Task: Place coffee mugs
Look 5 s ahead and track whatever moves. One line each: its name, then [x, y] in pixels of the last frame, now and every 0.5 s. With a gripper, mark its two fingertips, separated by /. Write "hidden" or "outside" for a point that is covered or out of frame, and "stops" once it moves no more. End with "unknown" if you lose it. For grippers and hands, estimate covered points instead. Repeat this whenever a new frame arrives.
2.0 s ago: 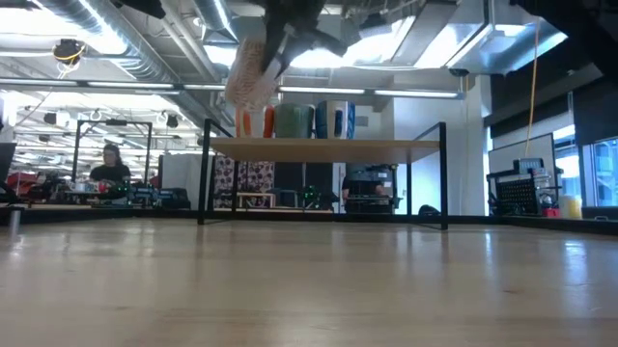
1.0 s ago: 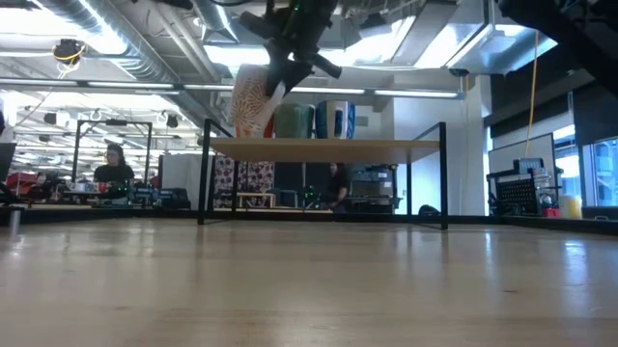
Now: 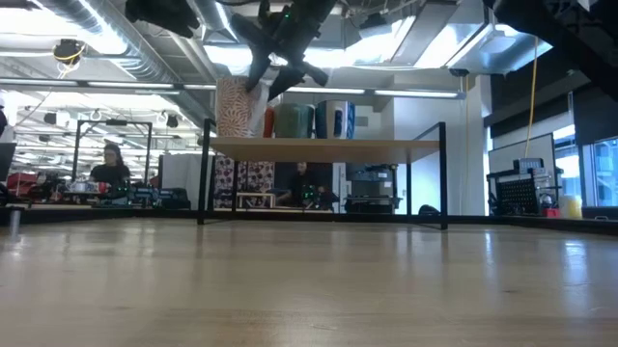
robot's left gripper: [192, 35]/[198, 27] [188, 44]/[192, 36] [203, 87]/[210, 82] [207, 91]/[216, 88] [206, 93]/[215, 91] [186, 51]/[189, 39] [172, 41]/[167, 21] [173, 52]/[173, 31] stops
robot's right gripper: [249, 93]/[265, 101] [259, 72]/[277, 81] [273, 99]/[291, 102] [264, 97]/[281, 102] [246, 95]/[264, 103] [254, 30]/[272, 46] outside outside outside outside outside

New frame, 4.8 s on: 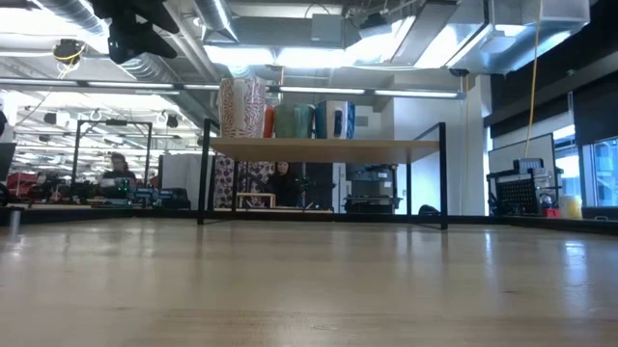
pink faceted mug: hidden hidden hidden hidden [309, 76] [307, 91] [296, 103] [288, 112] stops
robot's left gripper: [176, 54]/[177, 33] [176, 54]/[176, 33] [177, 54]/[176, 34] [171, 60]/[169, 42] [172, 60]/[168, 43] [172, 59]/[168, 43] [172, 59]/[169, 43] [172, 59]/[169, 43] [172, 59]/[169, 43] [134, 30]/outside outside
robot's right gripper: outside outside [571, 109]/[573, 110] [333, 64]/[336, 66] [316, 81]/[318, 82] [308, 93]/[310, 94] [293, 108]/[297, 109] [277, 101]/[293, 108] [275, 94]/[295, 101] [261, 23]/[284, 39] outside

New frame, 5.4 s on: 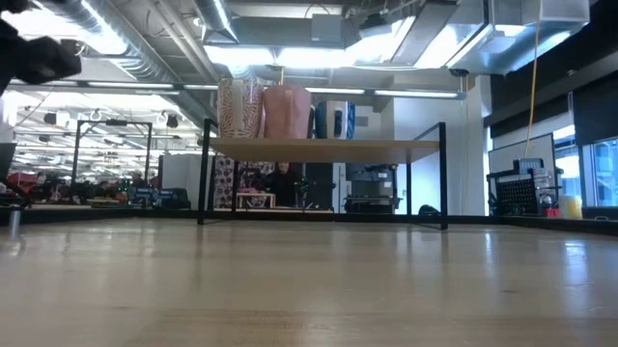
orange faceted mug: hidden [34, 104] [141, 142] [248, 181] [250, 181] [250, 181] [250, 181] [249, 182] [248, 179] [306, 90] [334, 77]
robot's left gripper: outside outside [211, 153]/[210, 152] [261, 176]/[260, 175] [204, 49]/[190, 32] outside [13, 17]/outside [14, 18]/outside [13, 17]/outside outside [5, 12]/outside
robot's right gripper: outside outside outside/[373, 38] outside/[445, 25] outside/[362, 6] outside/[235, 29] [229, 83]/[283, 117] [225, 173]/[277, 193] [258, 167]/[264, 169] [309, 68]/[313, 69] [332, 61]/[335, 62]

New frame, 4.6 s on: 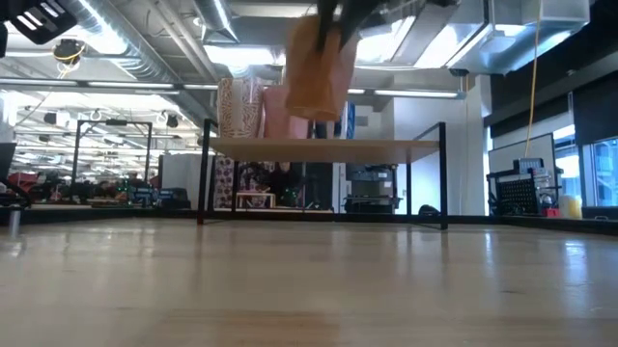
orange faceted mug: [321, 68] [337, 79] [333, 102] [329, 112] stops
robot's left gripper: outside [5, 12]/outside [6, 12]/outside [7, 12]/outside [7, 12]/outside outside outside outside [156, 55]/[155, 53] [154, 61]/[152, 59] [141, 69]/[139, 67]
robot's right gripper: [319, 55]/[323, 56] [336, 64]/[338, 65] [333, 89]/[336, 89] [327, 105]/[330, 105] [321, 98]/[340, 99] outside/[314, 12] outside outside [505, 21]/[503, 23] [530, 24]/[527, 27] [529, 56]/[526, 58]

